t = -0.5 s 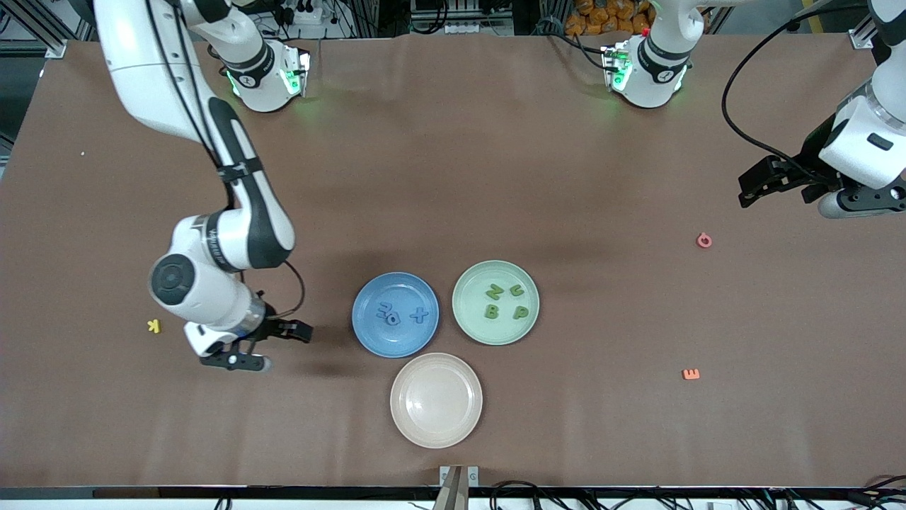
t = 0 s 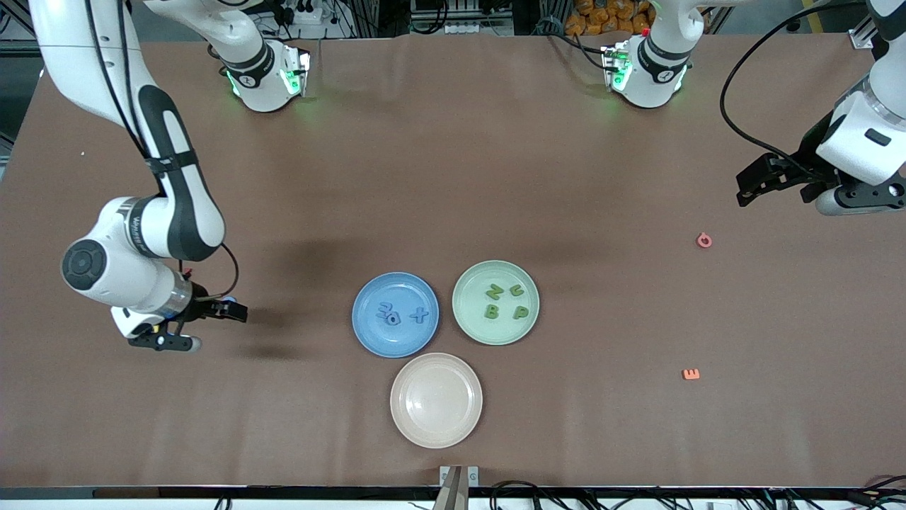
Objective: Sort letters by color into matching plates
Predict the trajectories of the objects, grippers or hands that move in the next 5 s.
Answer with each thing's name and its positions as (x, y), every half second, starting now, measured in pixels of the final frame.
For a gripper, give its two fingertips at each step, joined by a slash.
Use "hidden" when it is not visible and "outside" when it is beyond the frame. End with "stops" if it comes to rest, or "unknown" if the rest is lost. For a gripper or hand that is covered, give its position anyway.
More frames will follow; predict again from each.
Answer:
blue letter G: hidden hidden hidden hidden (231, 306) (231, 306) (241, 308) (266, 311) (290, 315) (340, 307) (389, 297)
robot's right gripper: (208, 315)/(245, 318) (196, 297)/(230, 303) (201, 298)/(235, 304) (207, 300)/(239, 306) (216, 302)/(235, 306) (217, 303)/(234, 306) (221, 303)/(234, 306) (230, 309)/(243, 311) (258, 319)/(271, 322) (325, 312)/(339, 315) (379, 299)/(393, 301)

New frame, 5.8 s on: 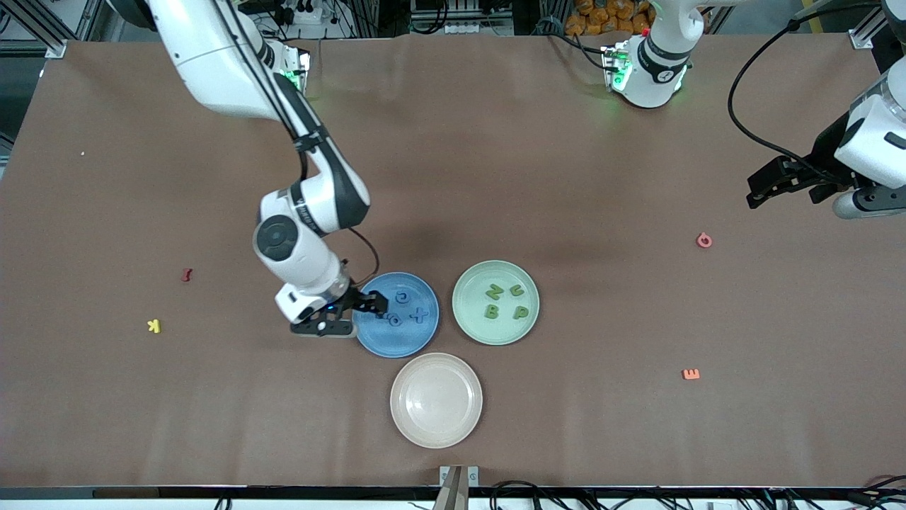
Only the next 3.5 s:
robot's right gripper: (341, 314)/(379, 315) (239, 337)/(279, 332) (142, 331)/(188, 322) (67, 283)/(121, 272) (26, 221)/(85, 217) (56, 198)/(113, 200) (51, 202)/(108, 205) (50, 203)/(108, 206)

